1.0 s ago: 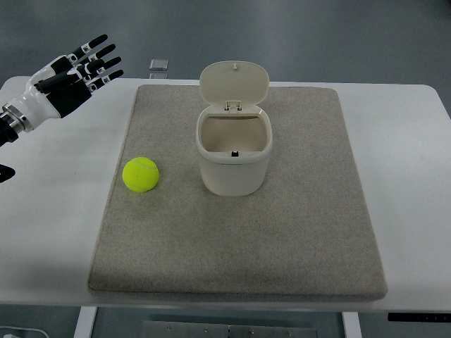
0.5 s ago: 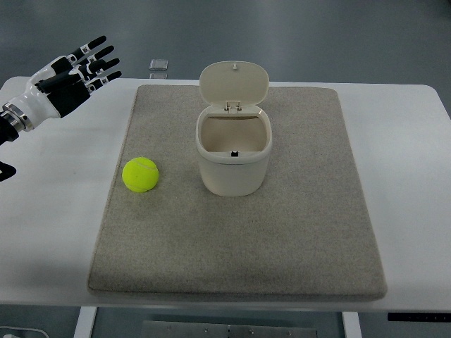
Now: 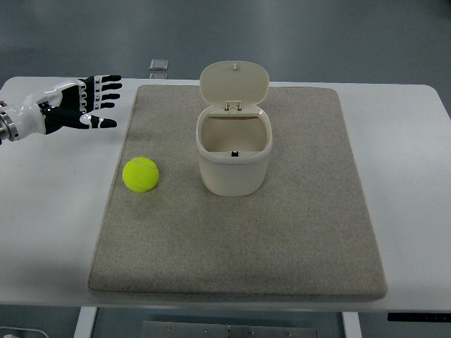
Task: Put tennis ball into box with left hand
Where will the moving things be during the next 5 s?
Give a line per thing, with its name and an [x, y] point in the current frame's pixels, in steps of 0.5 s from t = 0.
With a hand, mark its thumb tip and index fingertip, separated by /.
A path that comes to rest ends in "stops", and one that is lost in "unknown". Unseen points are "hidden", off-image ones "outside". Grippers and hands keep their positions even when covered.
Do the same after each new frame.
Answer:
yellow tennis ball: [140, 175] [140, 175] [140, 175] [139, 175] [138, 175] [140, 172] [158, 135] [192, 109] [218, 118] [237, 118] [242, 142]
white and black robot hand: [116, 124]/[121, 77] [113, 176]/[146, 125] [122, 194]/[164, 148] [130, 201]/[170, 165] [133, 199]/[165, 173] [136, 193]/[162, 171] [154, 157]/[185, 133] [184, 131]/[221, 109] [203, 133]/[243, 121] [223, 132]/[262, 121] [213, 135]/[275, 112]

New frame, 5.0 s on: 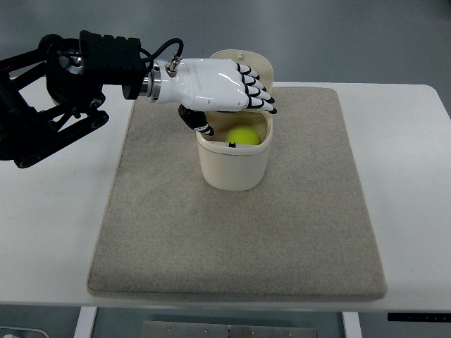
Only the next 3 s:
white and black robot hand: [213, 134]/[276, 112] [185, 98]/[231, 70] [126, 5]/[122, 0] [110, 24]/[114, 9] [117, 61]/[143, 39] [111, 68]/[137, 45] [104, 74]/[132, 51]

